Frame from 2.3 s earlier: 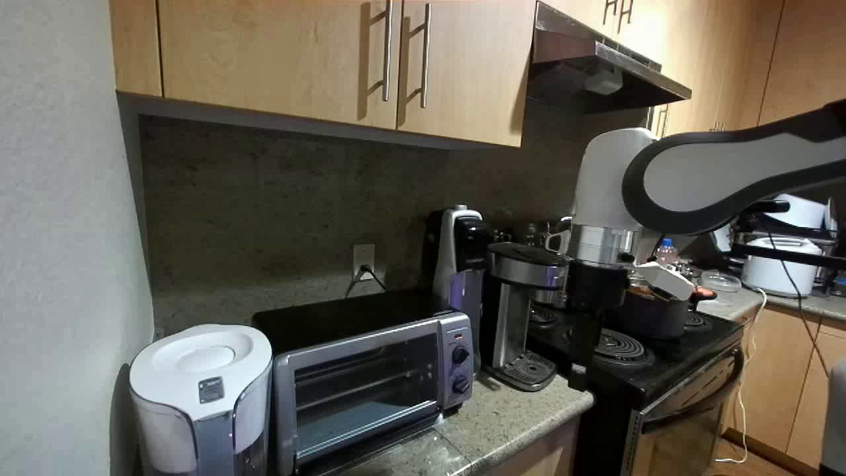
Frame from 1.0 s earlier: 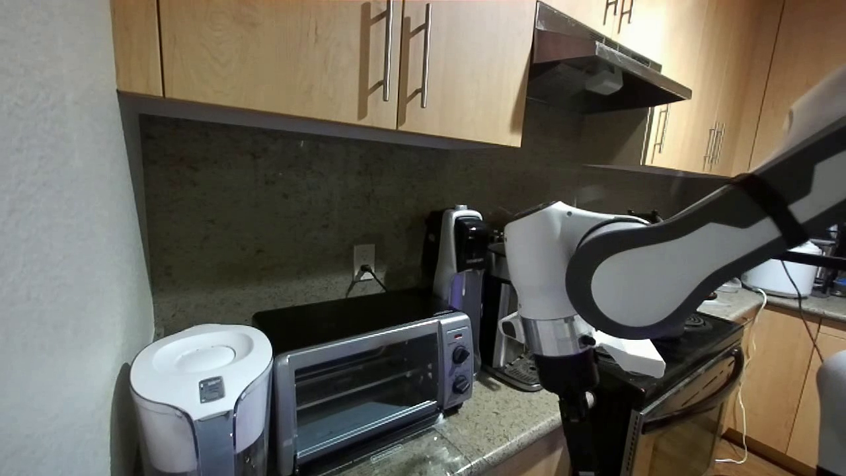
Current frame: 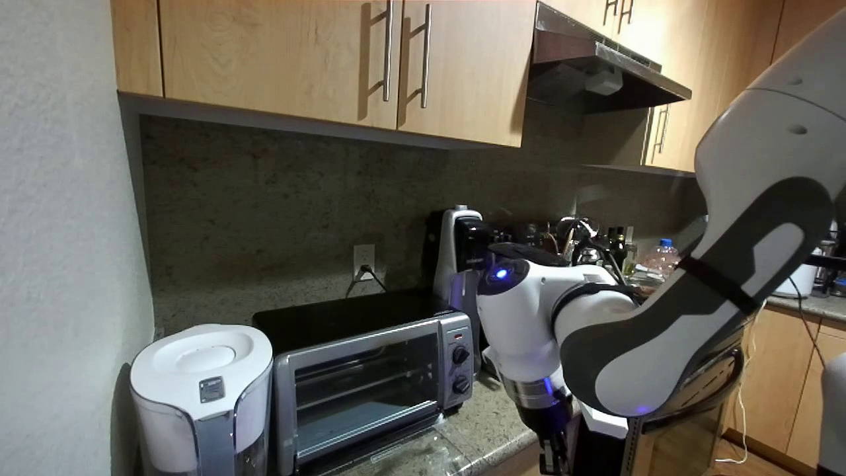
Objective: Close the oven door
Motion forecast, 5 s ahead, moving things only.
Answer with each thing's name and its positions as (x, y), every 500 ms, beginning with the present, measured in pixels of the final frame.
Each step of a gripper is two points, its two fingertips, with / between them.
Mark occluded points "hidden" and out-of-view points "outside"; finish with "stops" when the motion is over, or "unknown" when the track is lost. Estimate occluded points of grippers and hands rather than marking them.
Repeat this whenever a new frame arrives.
glass toaster oven door: (395, 469) (395, 469) (395, 469) (395, 469) (395, 469) (395, 469) (395, 469) (395, 469) (395, 468) (394, 461) (391, 449)
gripper: (563, 468)/(563, 469) (552, 472)/(552, 473) outside outside outside outside outside outside outside (496, 460)/(496, 461) (490, 435)/(491, 435)

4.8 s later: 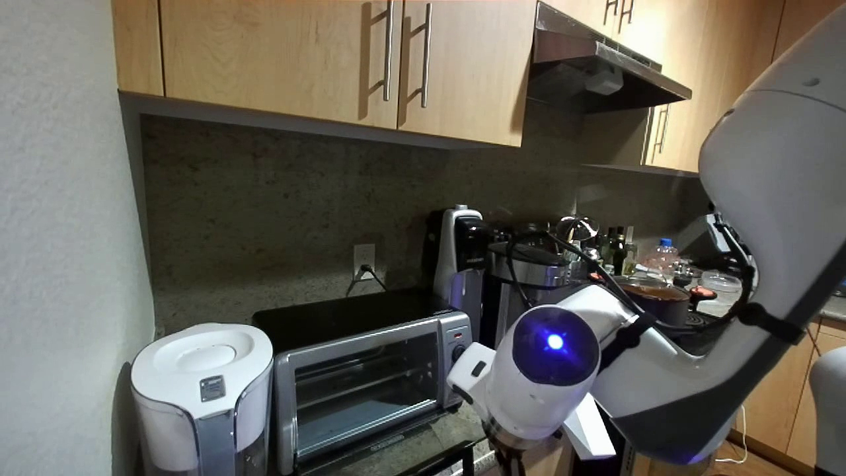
glass toaster oven door: (393, 456) (389, 439) (384, 426) (381, 416) (379, 410) (377, 406) (375, 404) (375, 403) (374, 401) (371, 397) (369, 391)
gripper: (494, 446)/(494, 447) (484, 414)/(484, 414) (475, 391)/(475, 392) (471, 378)/(471, 379) (465, 362)/(465, 362) (465, 357)/(465, 358) (463, 352)/(463, 353) (463, 353)/(463, 353) (461, 354)/(460, 355) (448, 343)/(448, 344) (442, 345)/(442, 346)

